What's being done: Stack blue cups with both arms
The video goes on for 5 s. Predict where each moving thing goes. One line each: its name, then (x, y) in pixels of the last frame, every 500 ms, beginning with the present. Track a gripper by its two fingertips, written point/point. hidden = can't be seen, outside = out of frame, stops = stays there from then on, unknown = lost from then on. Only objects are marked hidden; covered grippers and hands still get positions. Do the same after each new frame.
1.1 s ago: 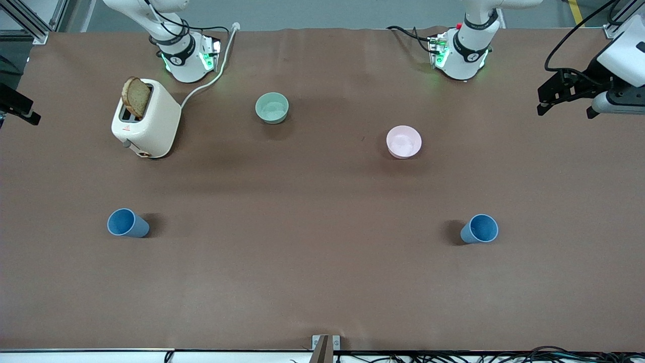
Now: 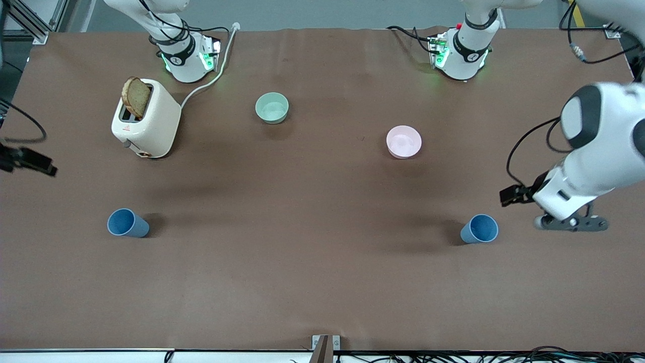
blue cup: (128, 224) (128, 224) (128, 224) (128, 224) (126, 226) (124, 229) (159, 221) (241, 202) (275, 195) (309, 188) (322, 184)
blue cup: (480, 229) (480, 229) (480, 229) (467, 227) (415, 215) (334, 193) (322, 194) stops
robot's left gripper: (505, 204)/(541, 205) (486, 221)/(516, 222) (484, 230)/(501, 230) (487, 231)/(488, 231) (422, 213)/(423, 213) (338, 189)/(340, 189) (331, 189)/(333, 188) (330, 204)/(349, 197) (412, 191)/(448, 185) (495, 154)/(538, 154) (512, 120)/(555, 123)
robot's right gripper: (12, 166)/(52, 170) (64, 214)/(96, 218) (79, 225)/(109, 228) (95, 225)/(119, 227) (109, 228)/(112, 228) (100, 229)/(102, 229) (140, 225)/(142, 225) (231, 200)/(234, 201) (295, 167)/(297, 167) (304, 180)/(306, 180) (308, 181)/(310, 182)

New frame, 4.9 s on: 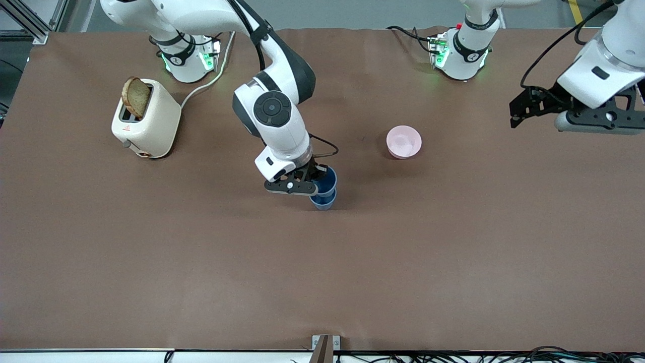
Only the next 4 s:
robot's left gripper: (513, 125)/(557, 128) (519, 118)/(563, 121) (526, 121)/(570, 123) stops
robot's right gripper: (308, 181)/(310, 181) (307, 184)/(309, 184) (306, 186)/(314, 187) (266, 189)/(297, 194) (148, 171)/(185, 179) (46, 142)/(86, 149) outside/(37, 135) outside/(34, 131) outside/(39, 131)

